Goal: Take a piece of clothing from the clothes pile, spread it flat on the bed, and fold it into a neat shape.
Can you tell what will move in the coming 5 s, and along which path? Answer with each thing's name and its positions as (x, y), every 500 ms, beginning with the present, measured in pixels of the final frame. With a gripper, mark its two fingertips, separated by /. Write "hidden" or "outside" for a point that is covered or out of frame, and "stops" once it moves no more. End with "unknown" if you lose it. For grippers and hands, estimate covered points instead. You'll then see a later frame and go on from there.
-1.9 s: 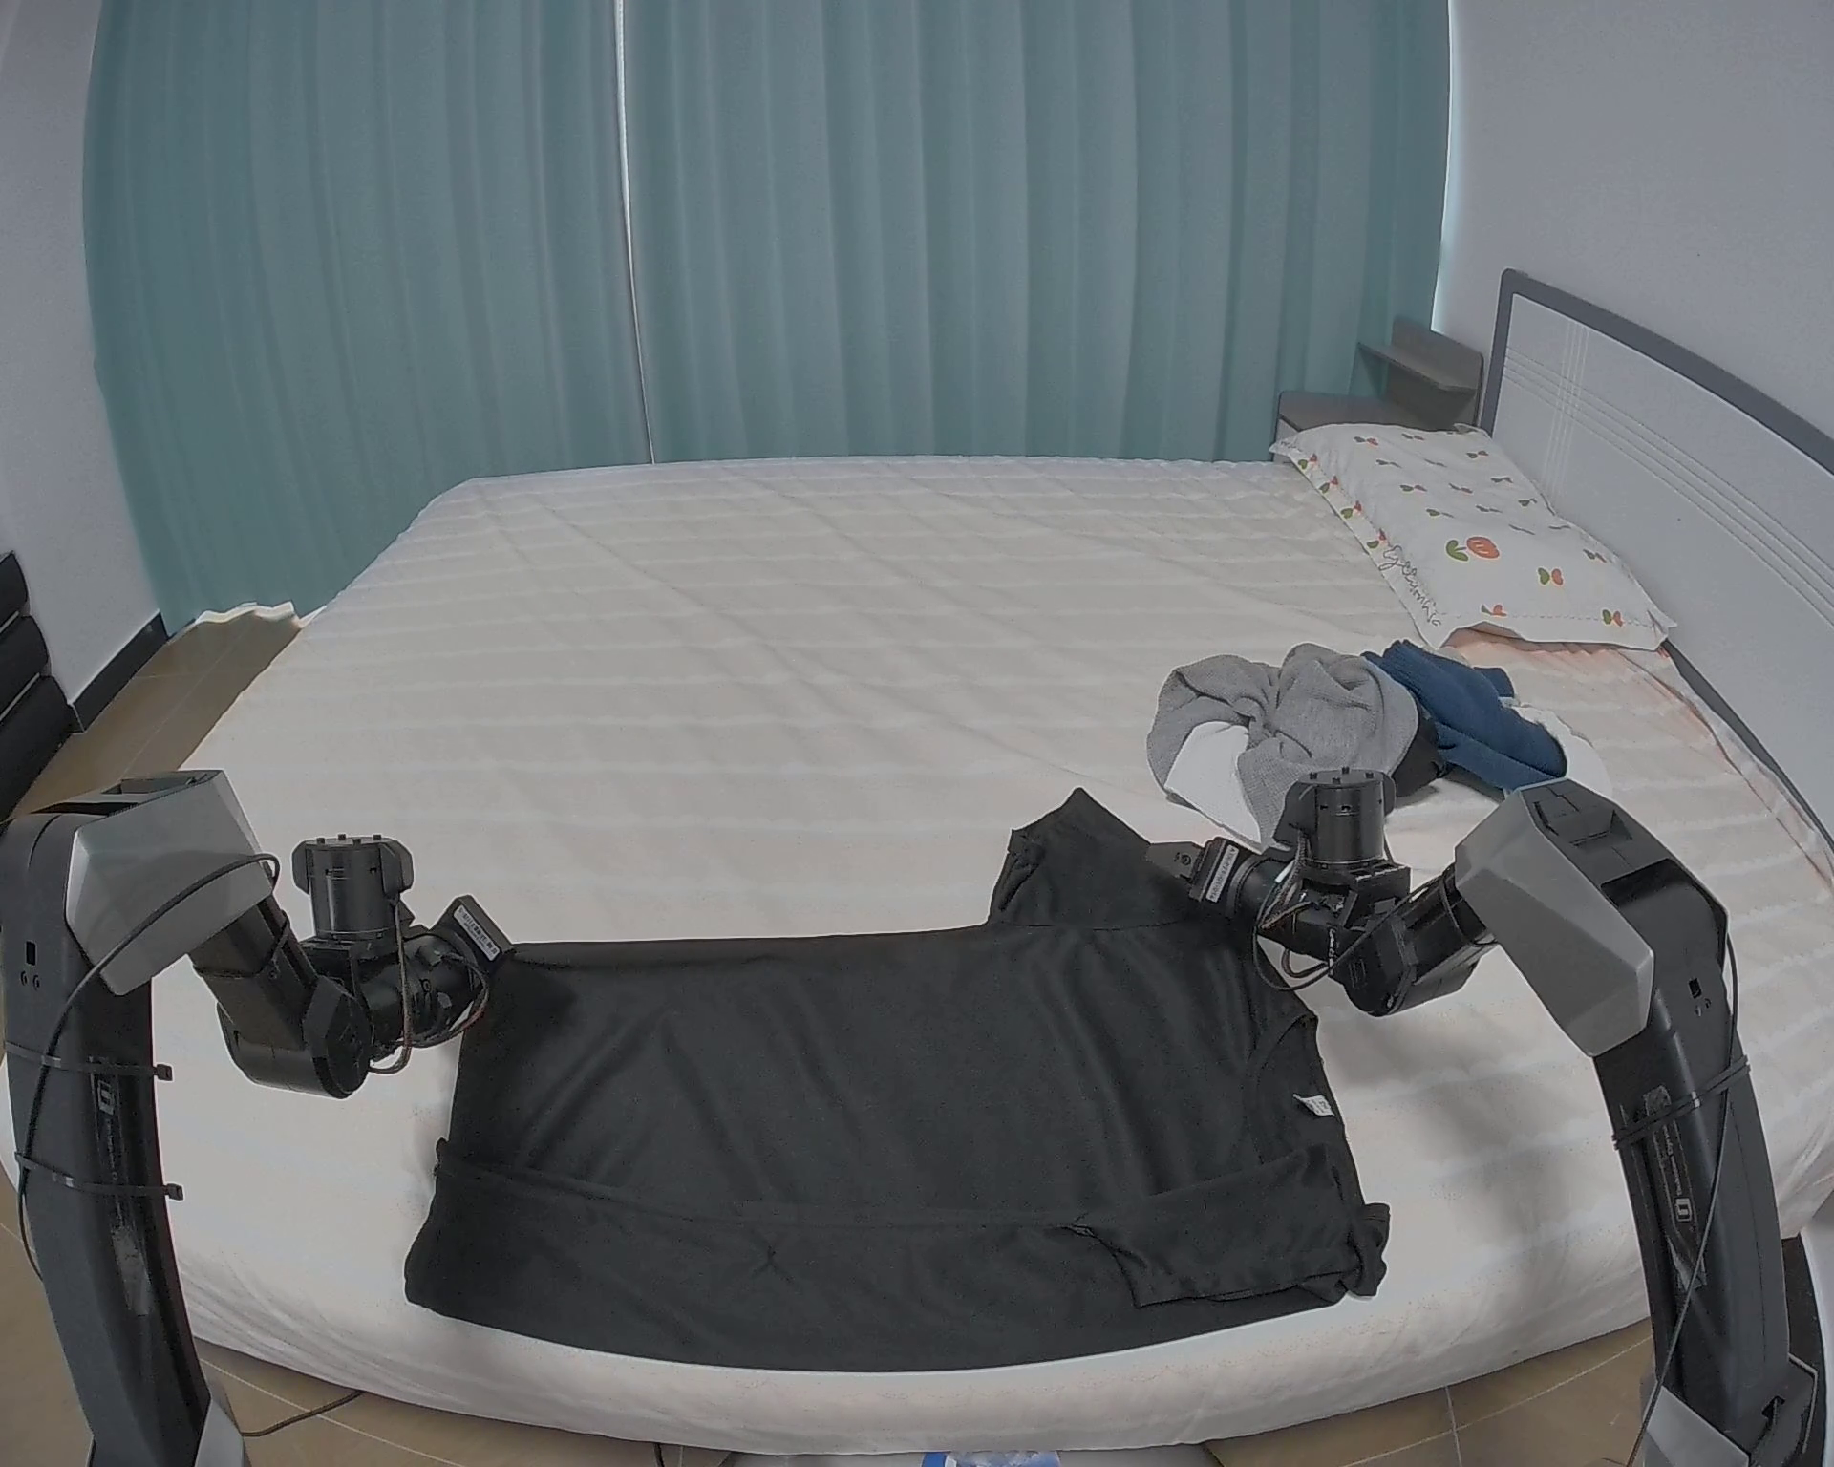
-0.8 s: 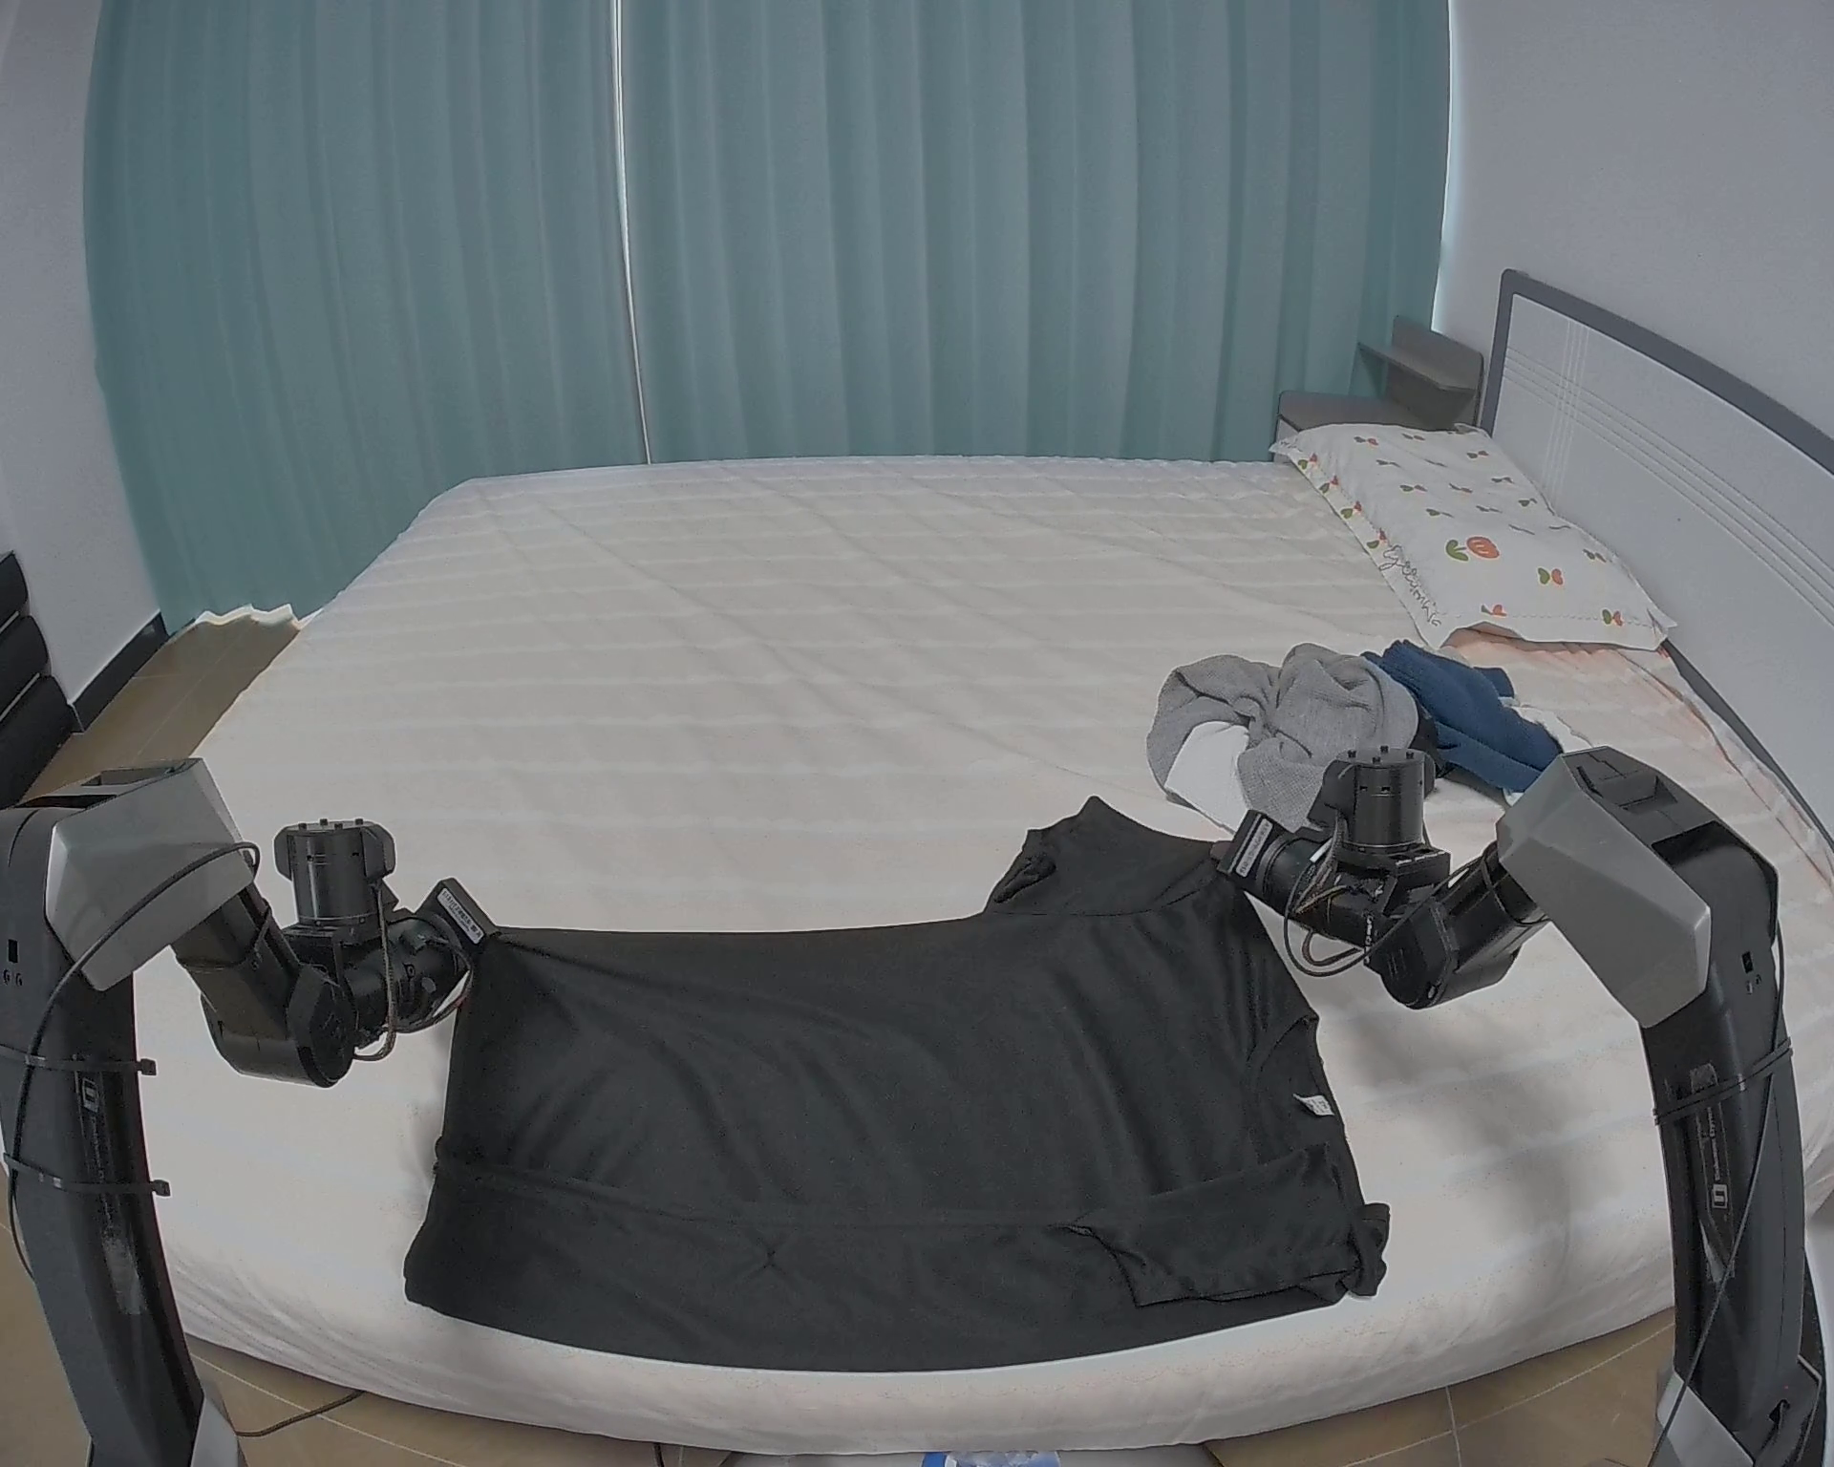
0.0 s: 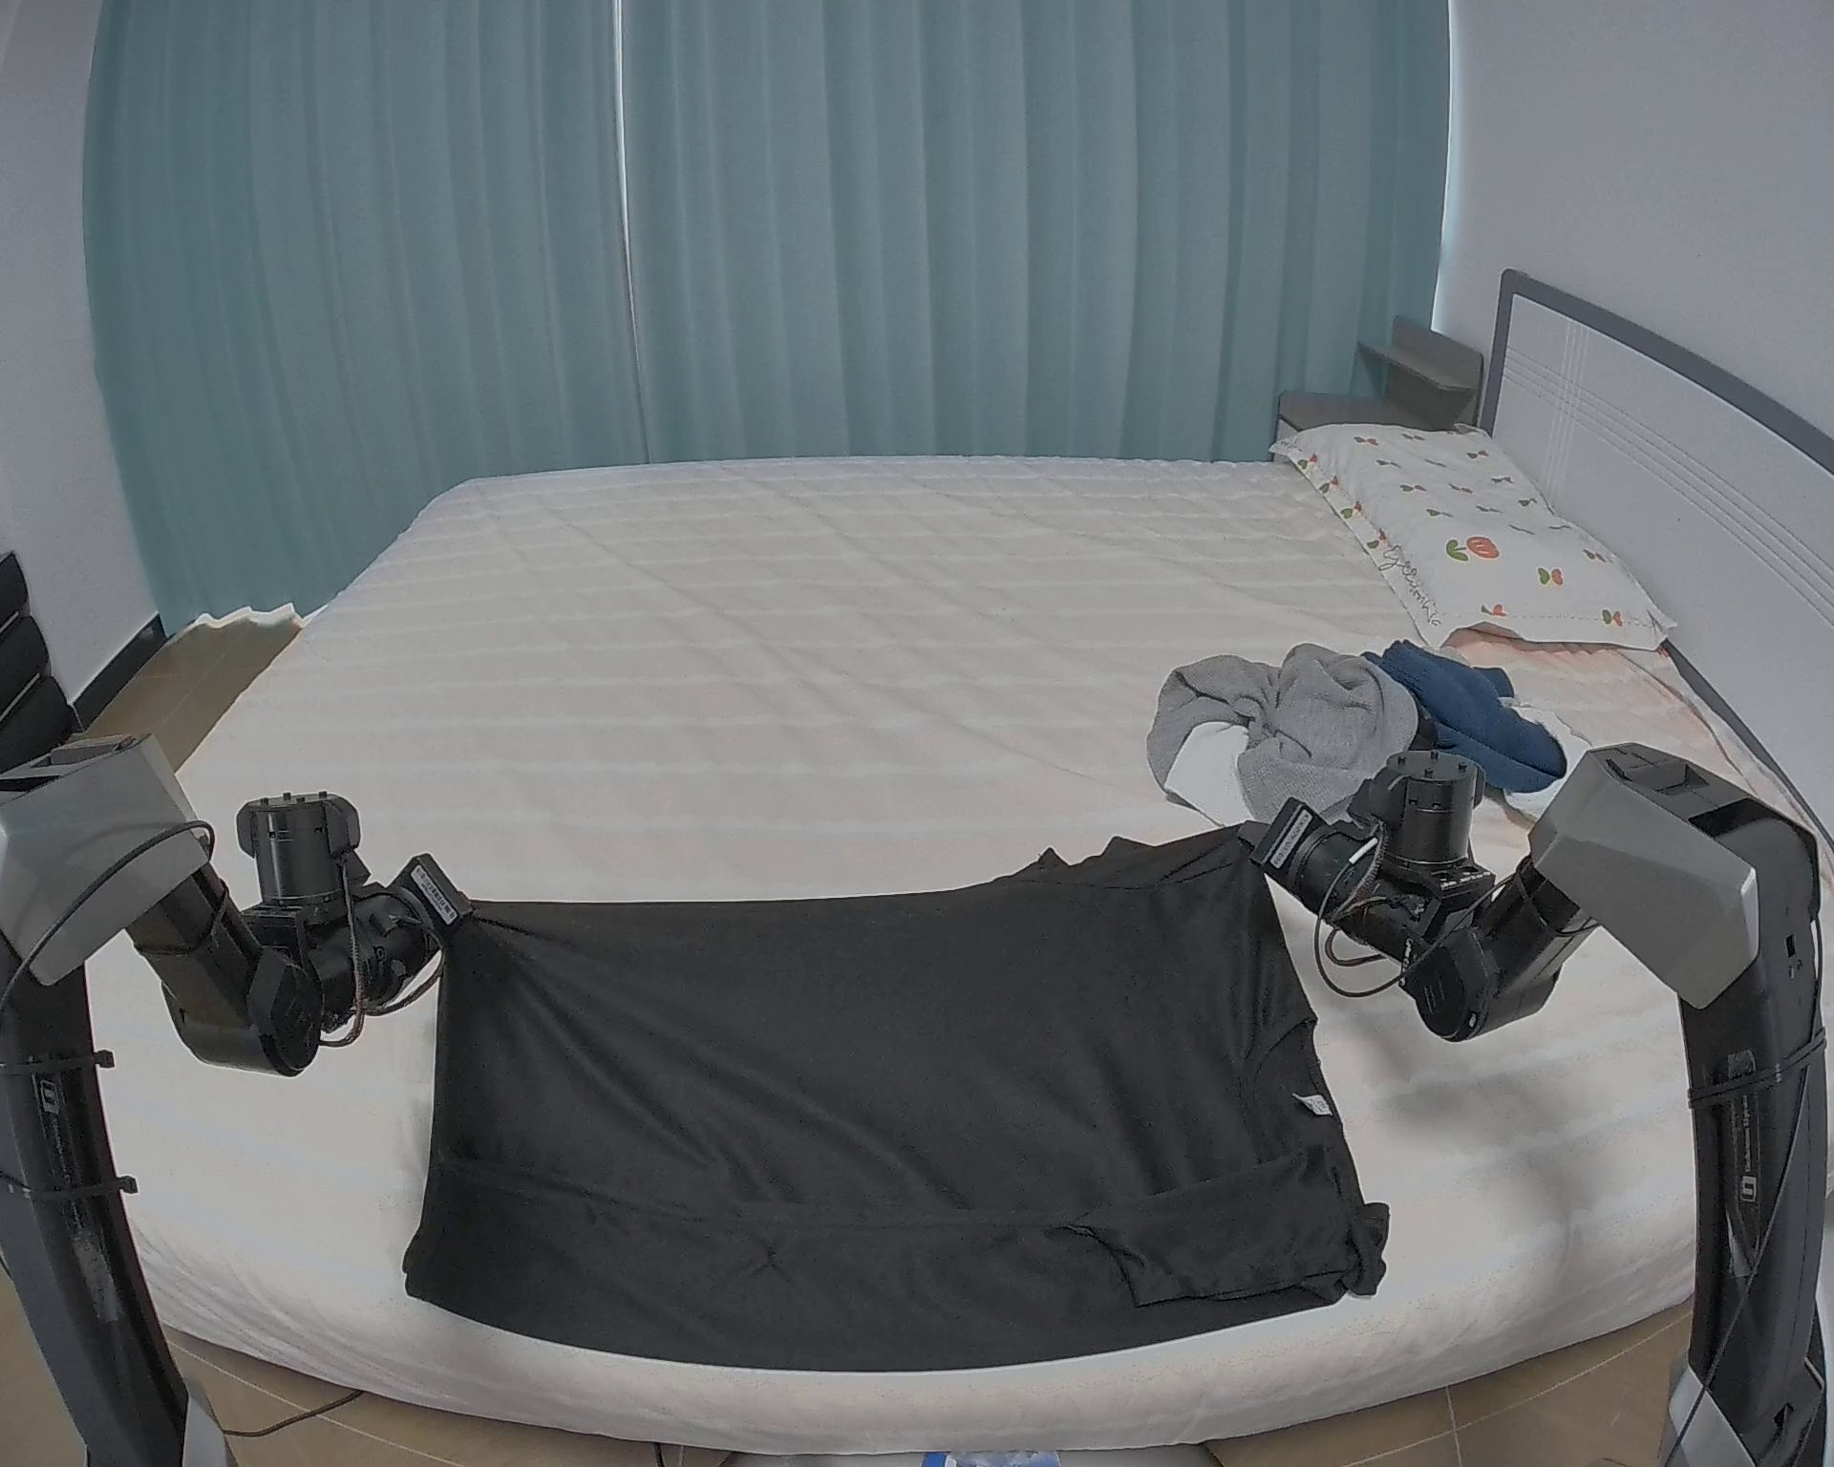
black T-shirt: (903, 1097) (900, 1095) (900, 1106) (897, 1140) (903, 1175) (906, 1184) stops
robot's left gripper: (458, 908)/(462, 904) (458, 896)/(462, 891) (455, 906)/(459, 902) (448, 939)/(454, 936) (449, 1013)/(455, 1012) (453, 1084)/(460, 1085) (448, 1078)/(455, 1079) (445, 1086)/(452, 1087) (434, 1107)/(480, 1117) (388, 1077)/(495, 1093) (414, 1051)/(510, 1025)
robot's right gripper: (1256, 817)/(1260, 820) (1288, 812)/(1291, 815) (1287, 839)/(1290, 842) (1298, 906)/(1302, 909) (1312, 1007)/(1316, 1008) (1316, 1079)/(1320, 1079) (1331, 1062)/(1336, 1062) (1331, 1093)/(1336, 1092) (1305, 1129)/(1344, 1122) (1292, 1051)/(1376, 1063) (1283, 1018)/(1359, 1055)

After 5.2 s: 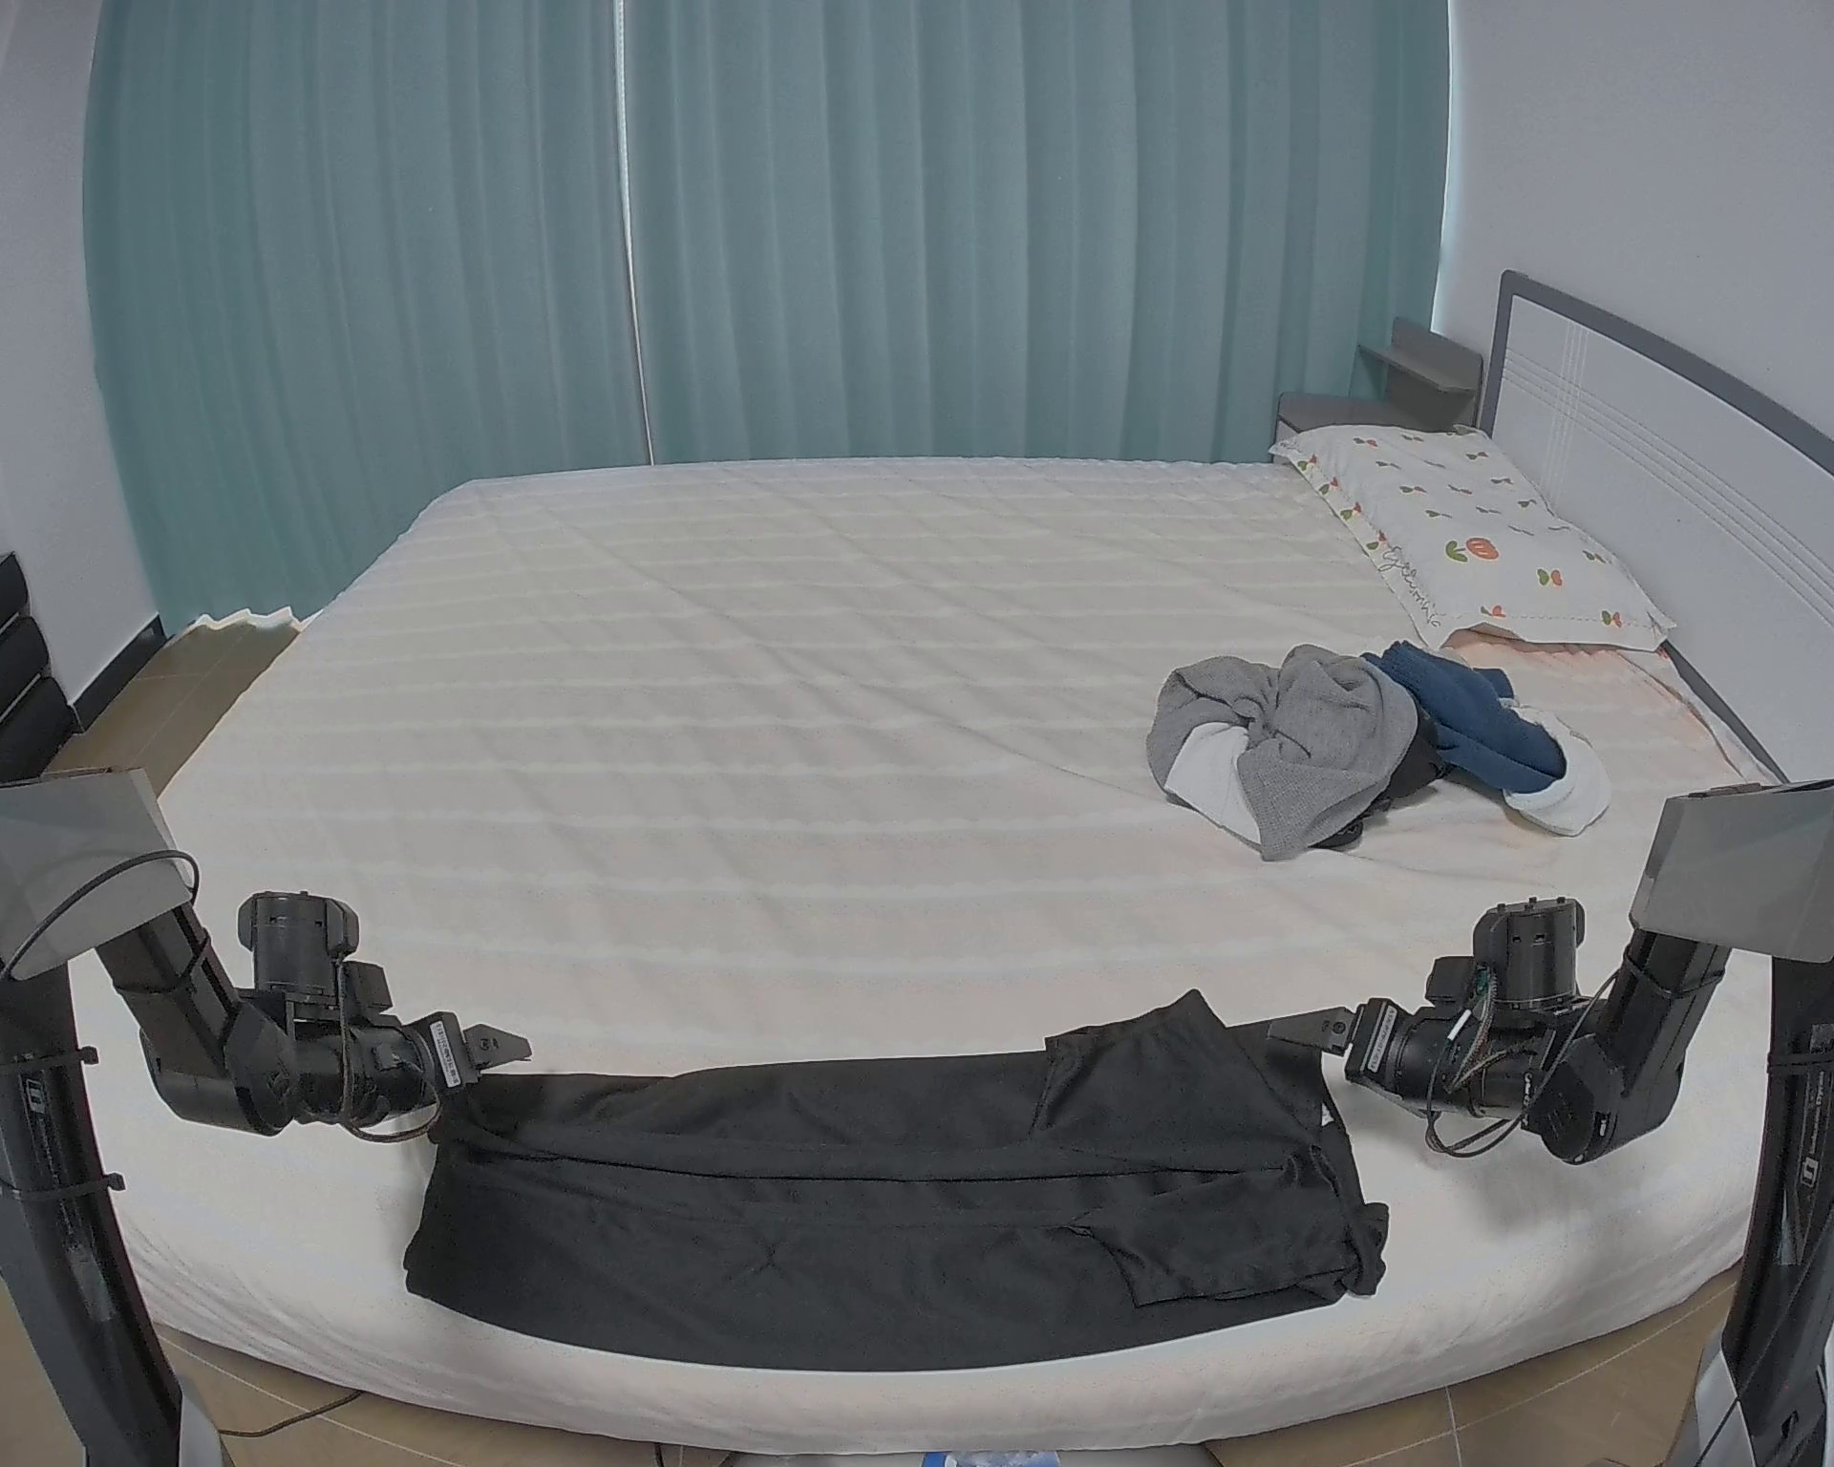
robot's left gripper: (432, 1085)/(525, 1051) (476, 1068)/(498, 1058) (453, 1027)/(457, 1025) (436, 1011)/(441, 1008) (435, 1014)/(440, 1011) (436, 1021)/(440, 1018) (406, 1037)/(472, 1003) (416, 1054)/(507, 1013) (442, 1046)/(537, 1012) (490, 1072)/(496, 1071) (453, 1060)/(464, 1058)
robot's right gripper: (1278, 1016)/(1352, 1060) (1281, 1016)/(1353, 1062) (1272, 985)/(1340, 1041) (1248, 979)/(1317, 1033) (1272, 995)/(1290, 1009) (1285, 964)/(1290, 969) (1263, 942)/(1325, 999) (1275, 935)/(1338, 994) (1271, 941)/(1335, 1000) (1271, 940)/(1335, 999) (1238, 949)/(1308, 1003)

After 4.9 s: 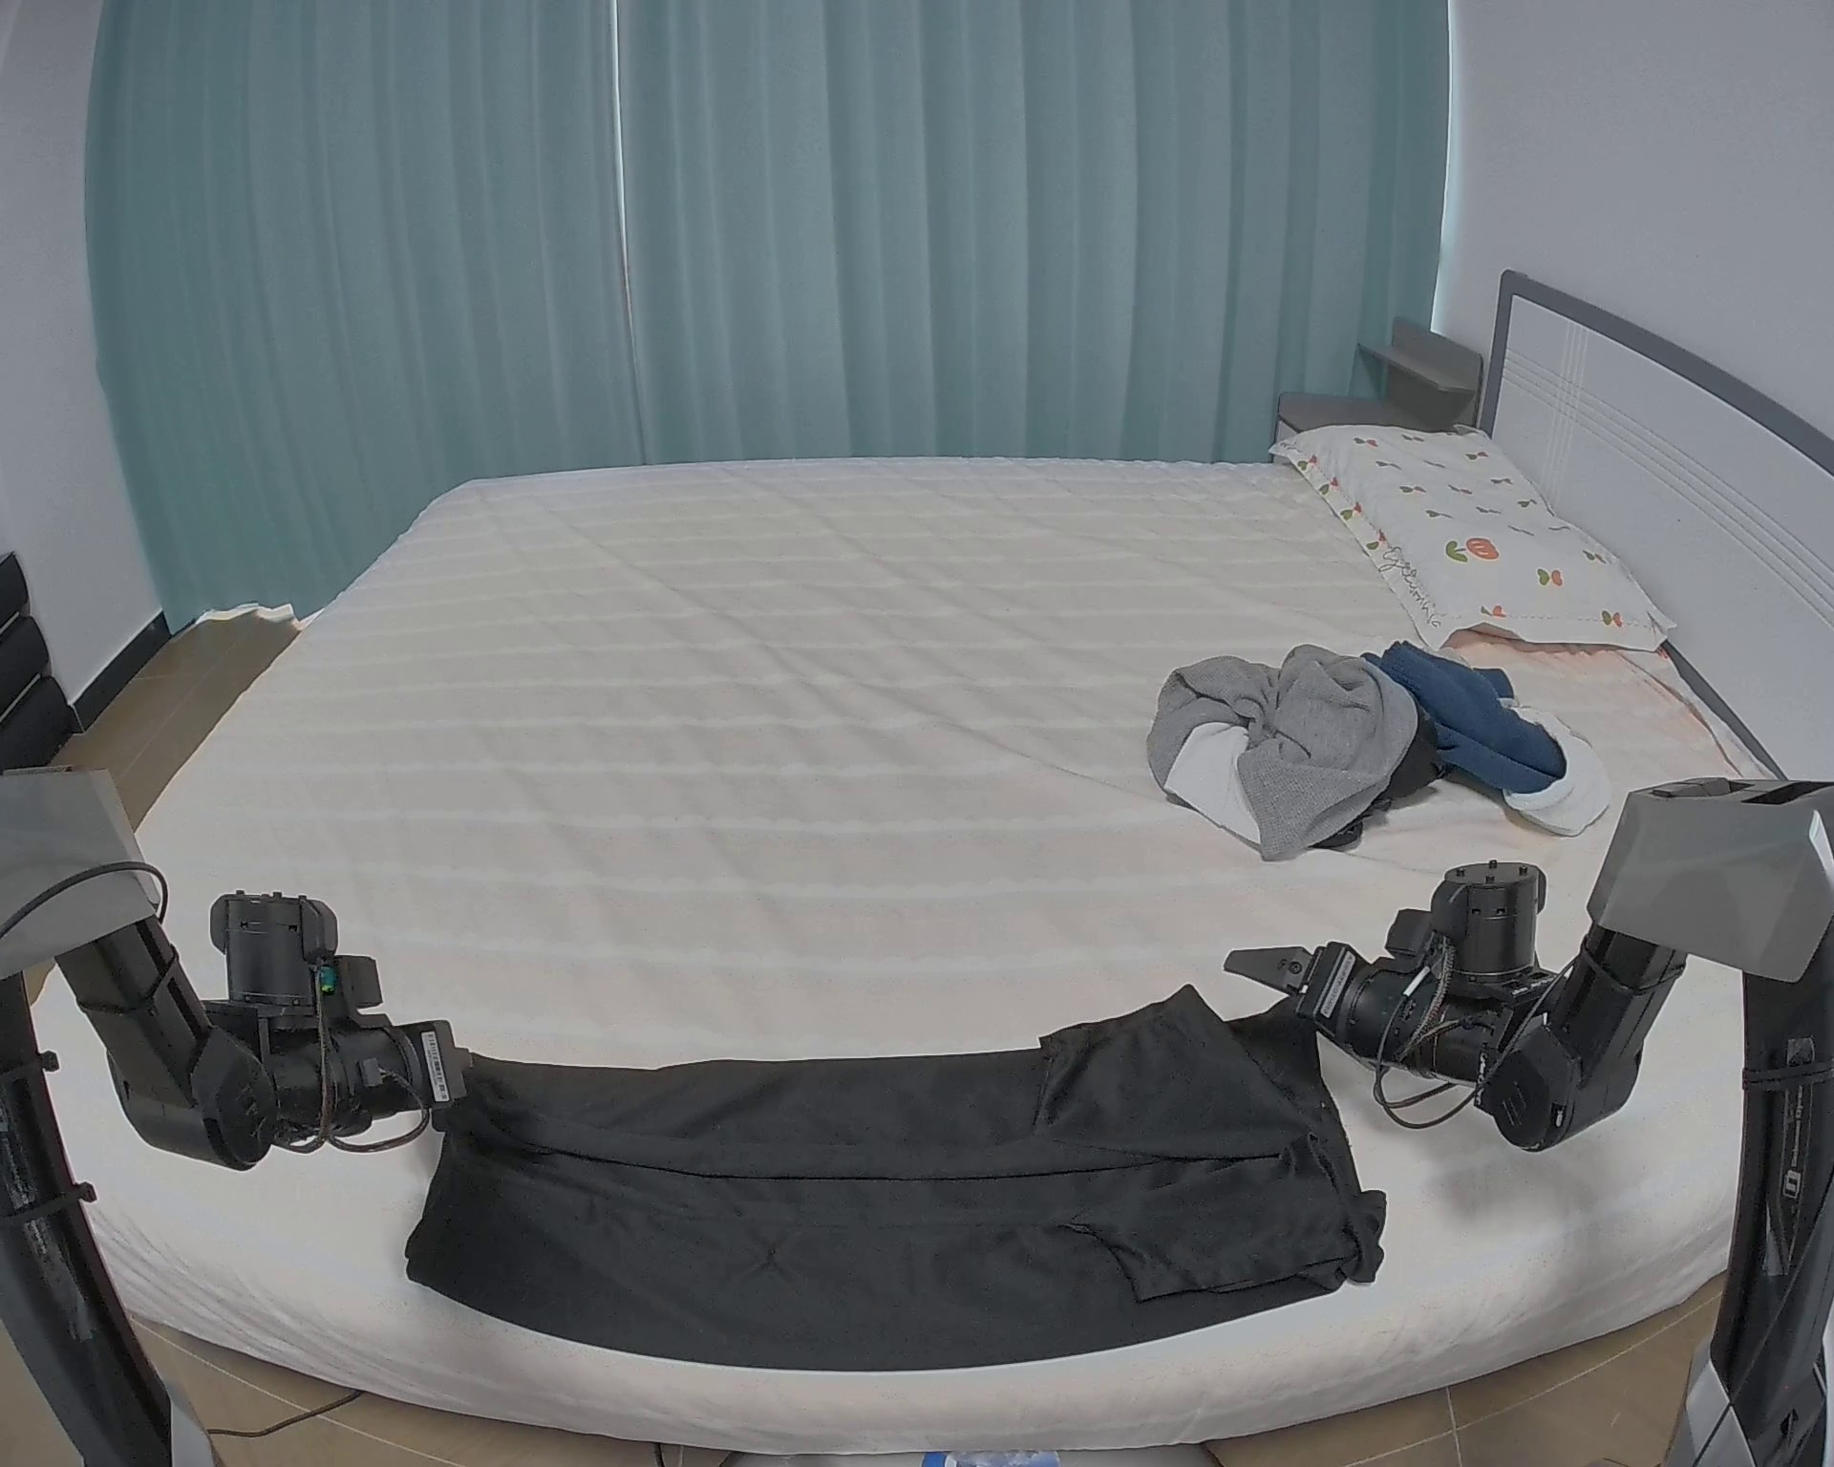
robot's left gripper: (460, 1059)/(466, 1058) (410, 1081)/(500, 1032) (464, 1051)/(521, 1018) (477, 1105)/(482, 1103) (439, 1097)/(516, 1041) (445, 1123)/(532, 1076) (407, 1153)/(507, 1123) (424, 1126)/(506, 1076) (436, 1078)/(441, 1075) (444, 1045)/(449, 1042) (439, 1022)/(443, 1018)
robot's right gripper: (1241, 946)/(1310, 1000) (1245, 965)/(1308, 1020) (1251, 977)/(1314, 1032) (1257, 974)/(1319, 1031) (1256, 977)/(1318, 1033) (1257, 979)/(1319, 1035) (1258, 982)/(1320, 1038) (1258, 987)/(1320, 1042) (1243, 1017)/(1313, 1074) (1199, 1058)/(1285, 1123) (1191, 1097)/(1285, 1161)

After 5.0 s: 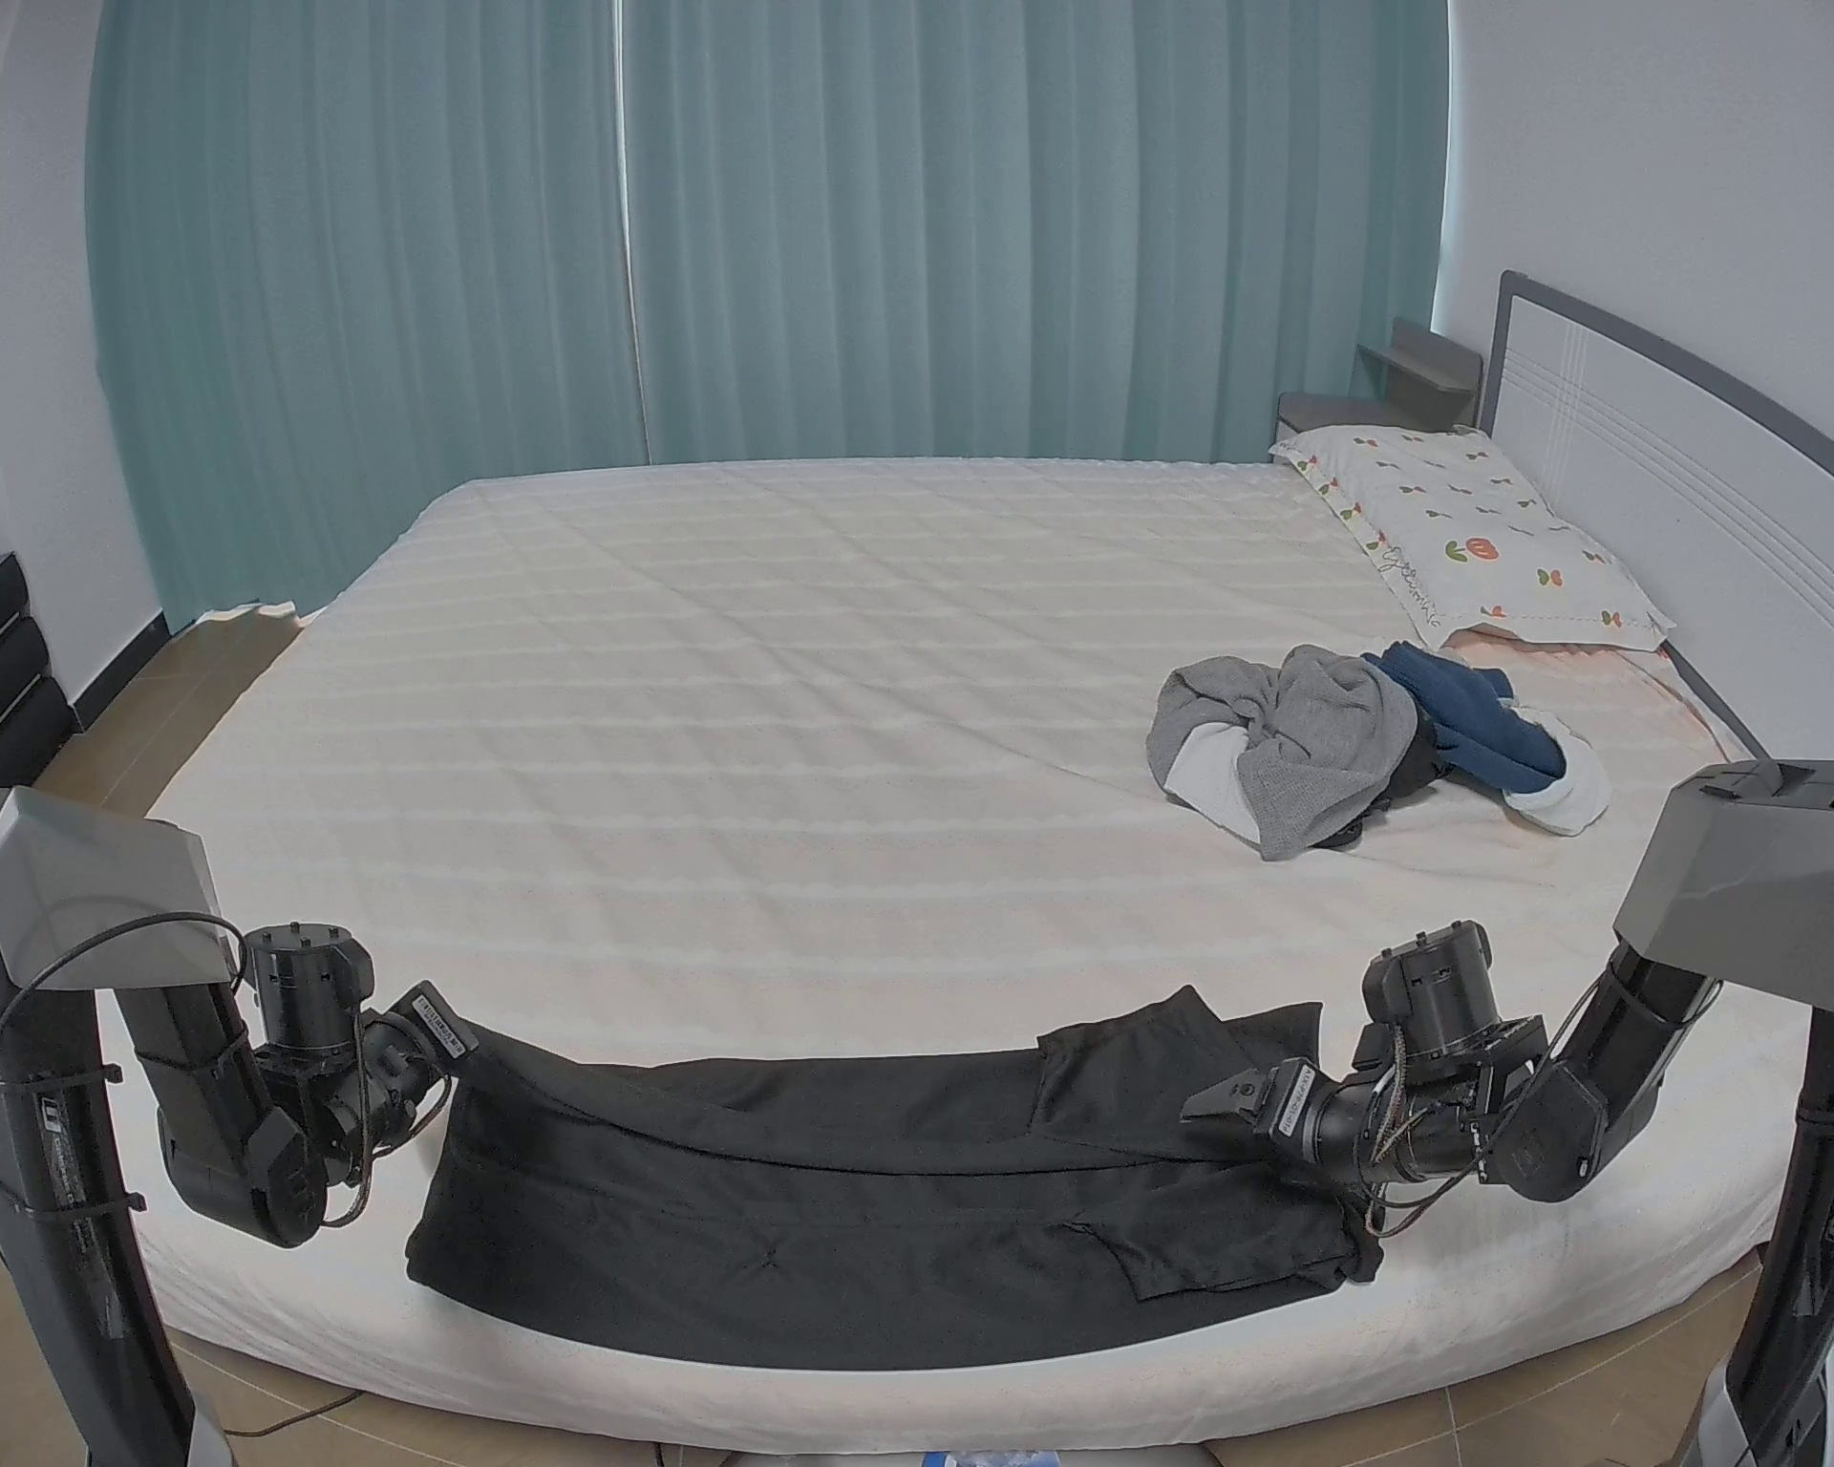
black T-shirt: (900, 1189) (900, 1189) (900, 1189) (898, 1182) (895, 1166) (891, 1149) (897, 1180) (900, 1194) stops
robot's left gripper: (439, 1022)/(443, 1018) (439, 1022)/(444, 1018) (439, 1020)/(444, 1016) (437, 1018)/(441, 1014) (436, 991)/(441, 987) (420, 954)/(424, 949) (445, 1080)/(450, 1079) (447, 1128)/(453, 1126) (447, 1130)/(453, 1129) (409, 1148)/(489, 1132) (390, 1085)/(488, 1043)
robot's right gripper: (1191, 1097)/(1285, 1161) (1189, 1079)/(1283, 1144) (1235, 1102)/(1242, 1107) (1249, 1100)/(1254, 1104) (1257, 1013)/(1261, 1017) (1275, 941)/(1279, 945) (1281, 1089)/(1286, 1091) (1281, 1105)/(1286, 1106) (1292, 1098)/(1297, 1100) (1257, 1101)/(1329, 1117) (1286, 999)/(1375, 1039)

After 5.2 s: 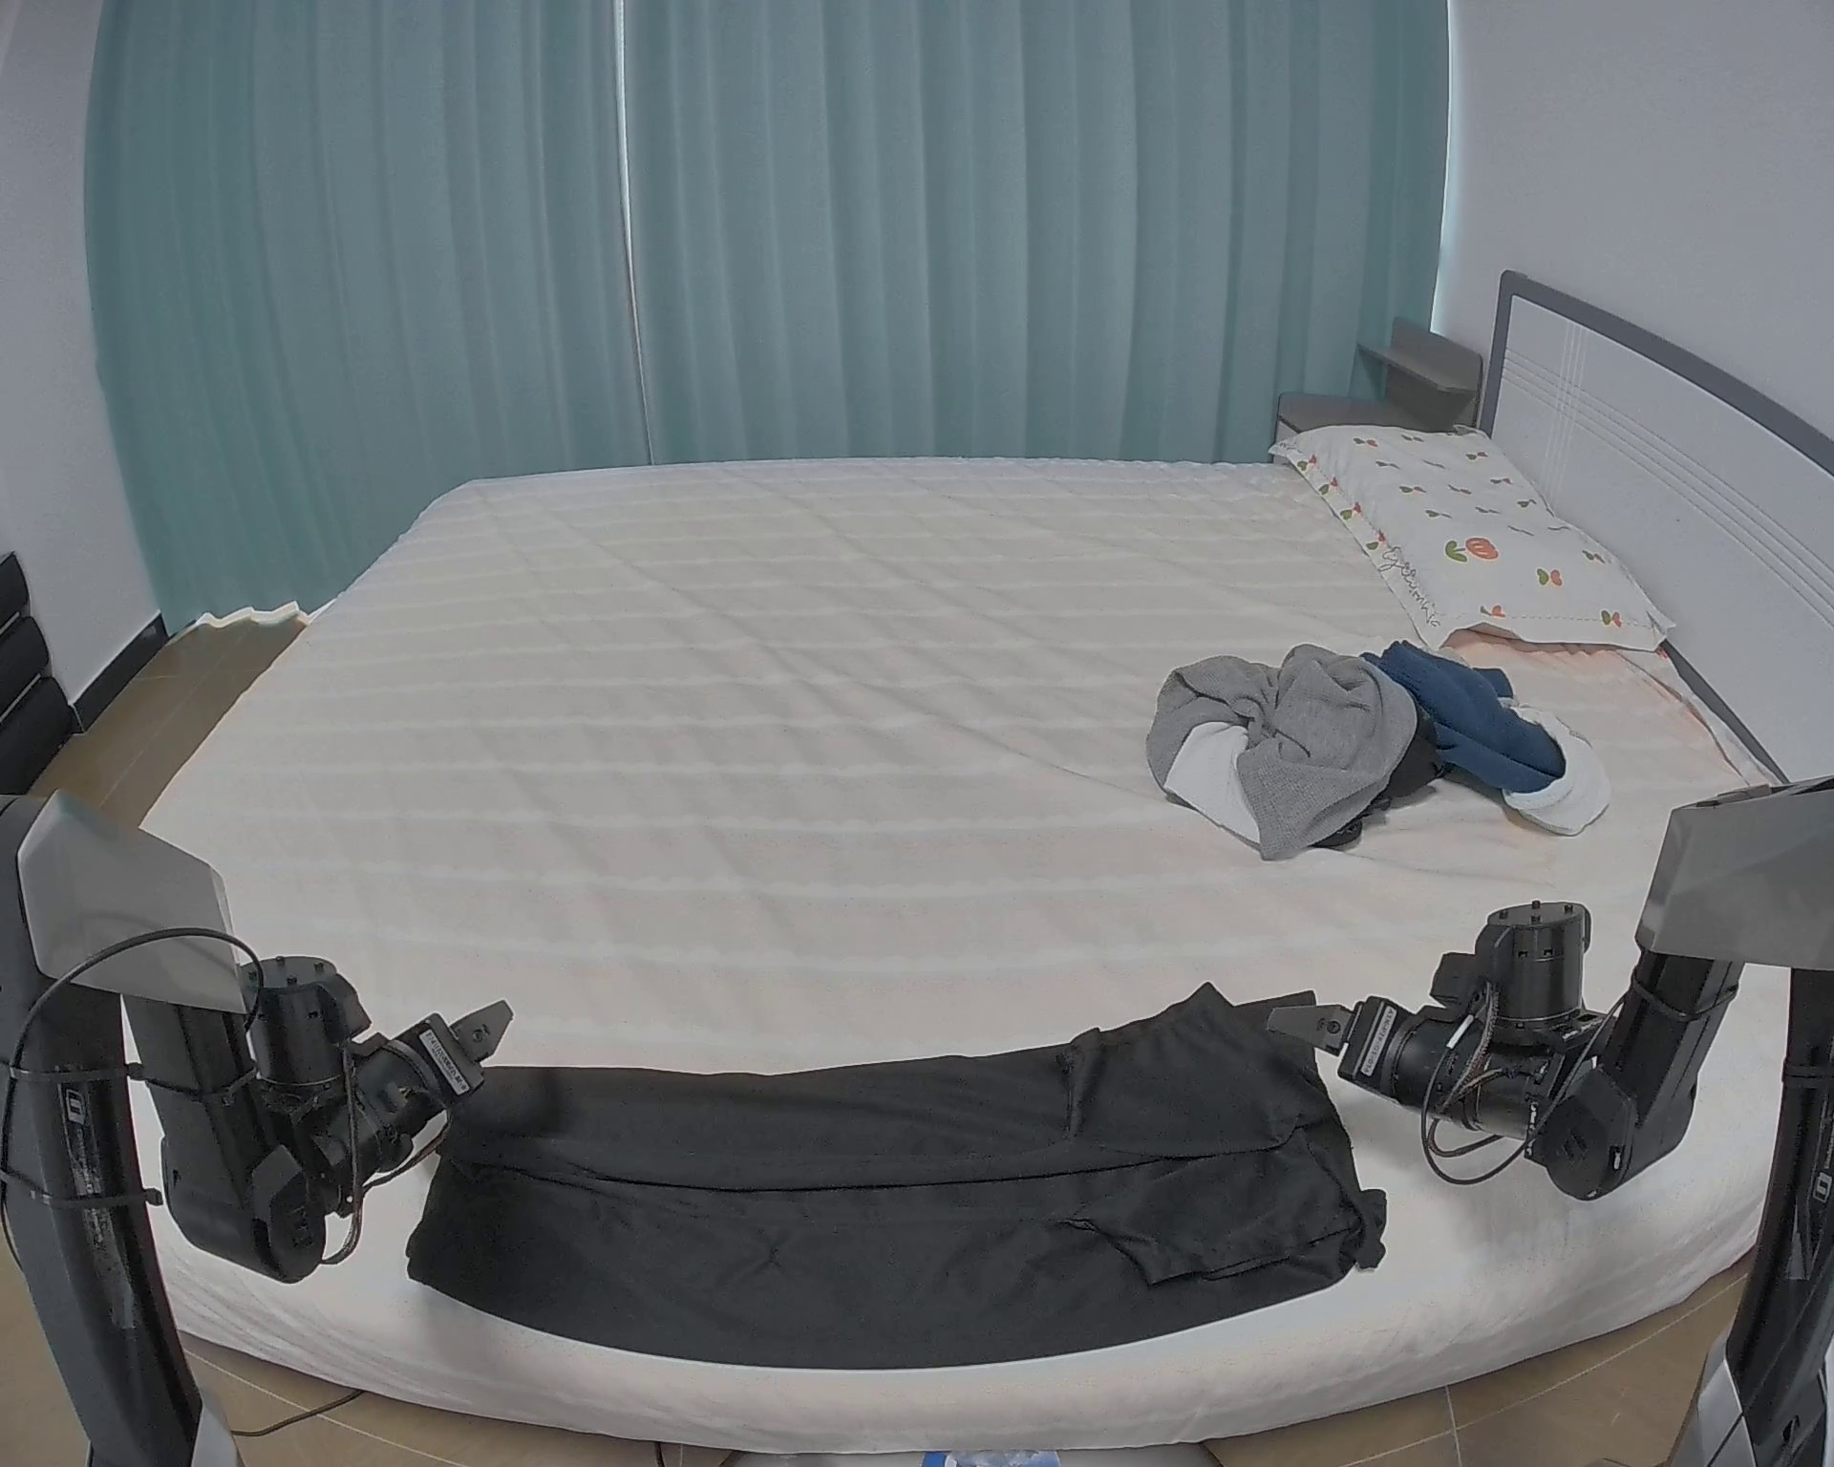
black T-shirt: (900, 1195) (900, 1194) (900, 1192) (900, 1191) (900, 1189) (900, 1189) (900, 1189) (905, 1172) (912, 1151) (919, 1130) (912, 1118)
robot's left gripper: (410, 1065)/(500, 1012) (434, 1076)/(510, 1011) (456, 1048)/(460, 1044) (441, 1031)/(445, 1027) (413, 1064)/(474, 994) (435, 1106)/(510, 1050) (450, 1133)/(538, 1099) (481, 1145)/(517, 1135) (485, 1141)/(493, 1139) (484, 1133)/(492, 1131) (502, 1101)/(510, 1097)
robot's right gripper: (1280, 1005)/(1362, 1047) (1289, 1011)/(1361, 1062) (1288, 1013)/(1360, 1064) (1289, 1004)/(1357, 1063) (1295, 984)/(1359, 1049) (1317, 966)/(1358, 1041) stops

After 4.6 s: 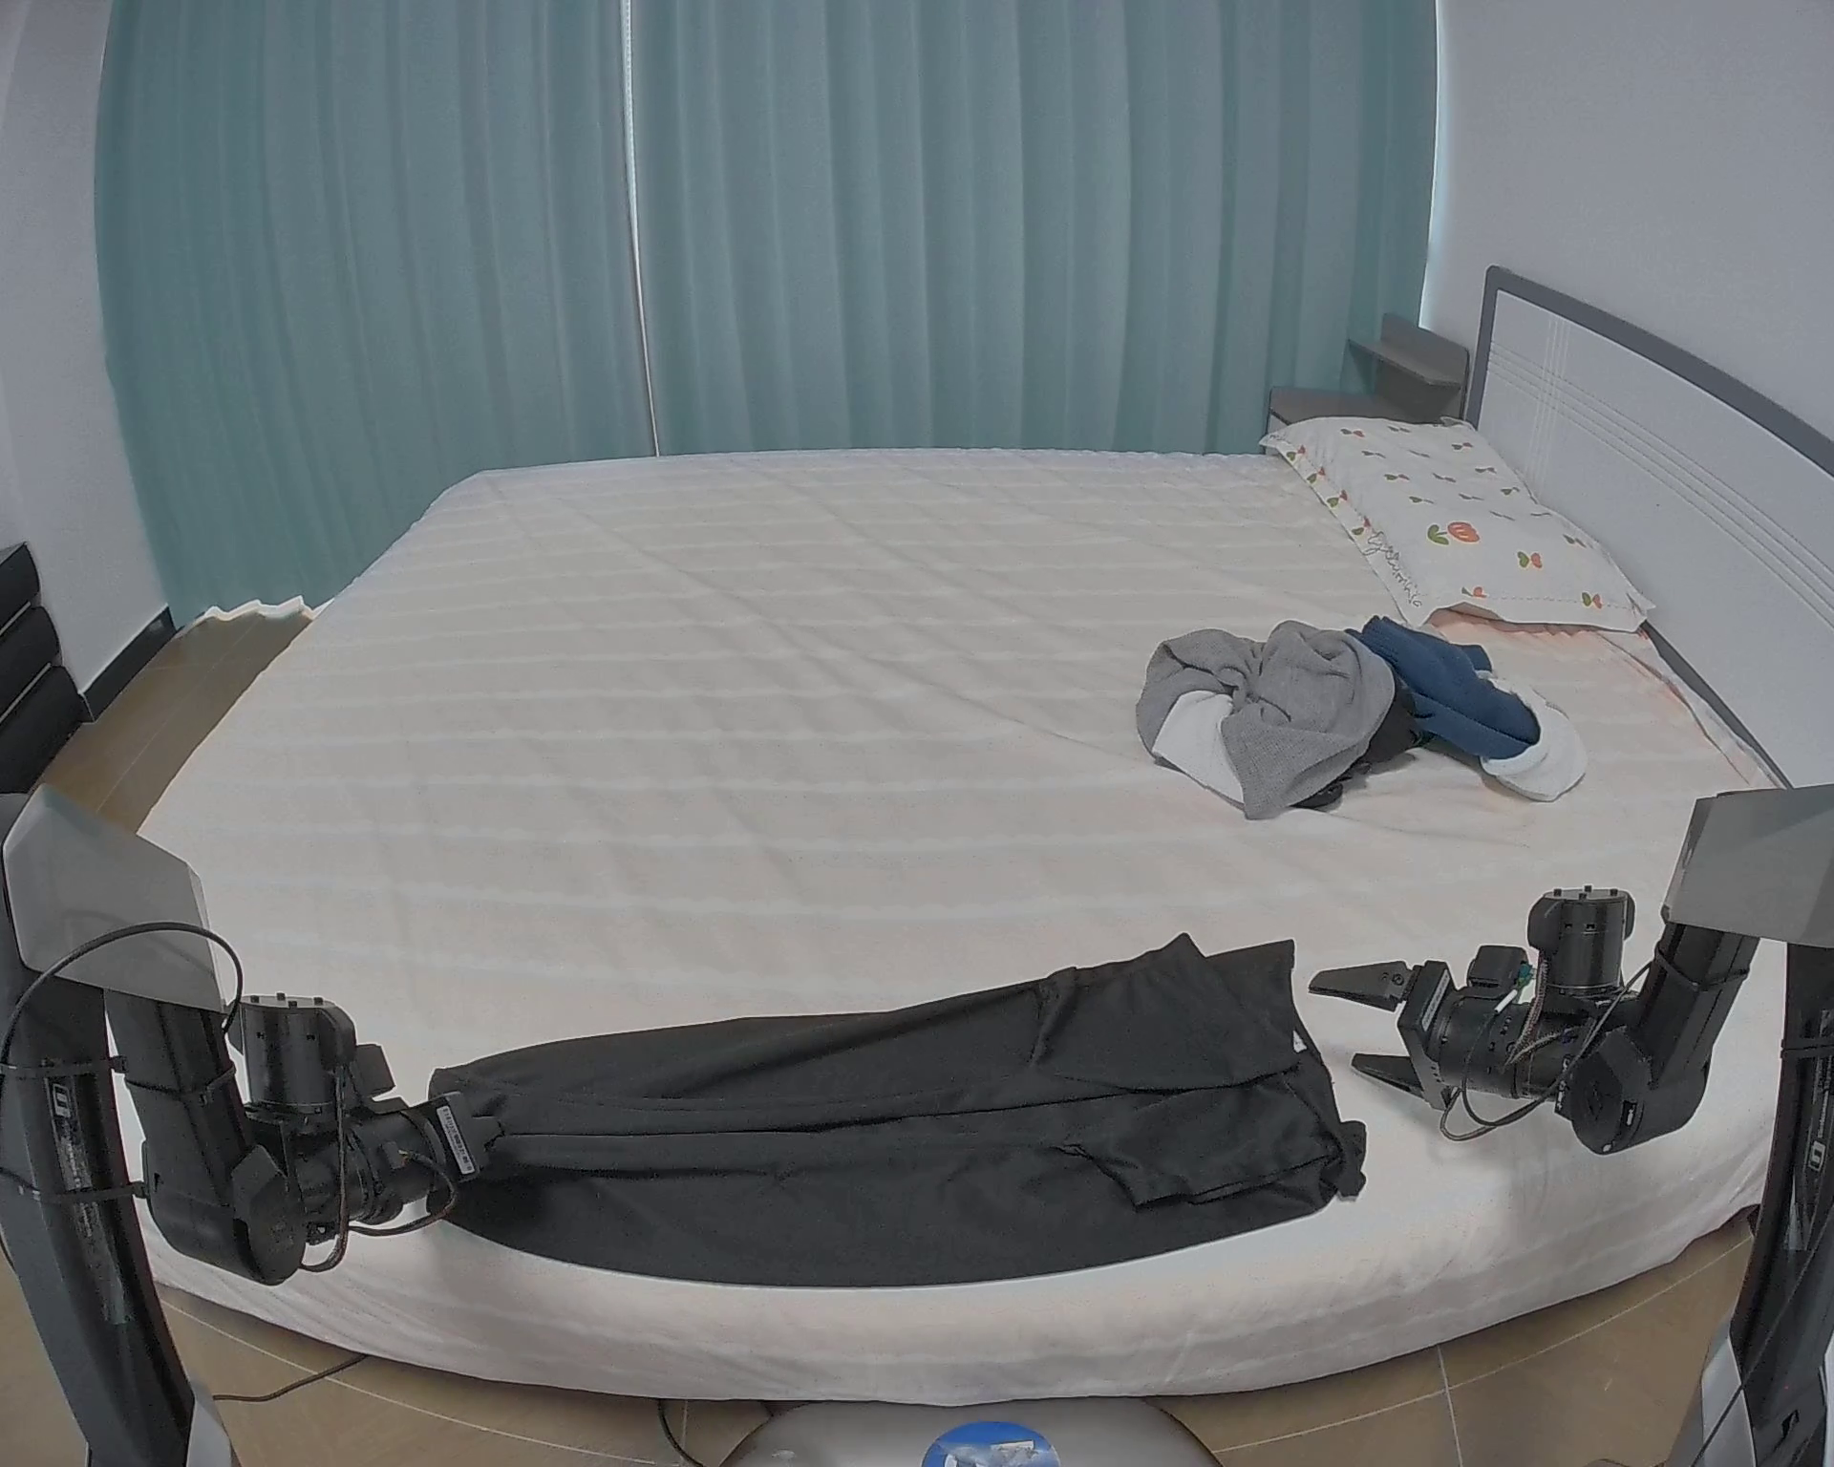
black T-shirt: (920, 1126) (910, 1117) (889, 1108) (821, 1103) (757, 1101) (704, 1103) (700, 1110) (709, 1089) (731, 1079) (818, 1083) (940, 1087)
robot's left gripper: (485, 1129)/(492, 1127) (507, 1095)/(514, 1091) (530, 1063)/(538, 1060) (603, 1039)/(613, 1036) (727, 983)/(738, 979) (791, 1007)/(809, 998) (751, 1069)/(875, 1009) (637, 1078)/(736, 986) (559, 1049)/(629, 939) (516, 1055)/(569, 942) (521, 1072)/(575, 962)
robot's right gripper: (1319, 971)/(1359, 1046) (1318, 971)/(1358, 1046) (1318, 970)/(1359, 1046) (1318, 972)/(1358, 1047) (1317, 973)/(1358, 1048) (1316, 973)/(1357, 1048) (1316, 974)/(1357, 1049) (1315, 977)/(1357, 1050) (1297, 961)/(1351, 1032) (1219, 959)/(1298, 1023) (1098, 980)/(1199, 1019)

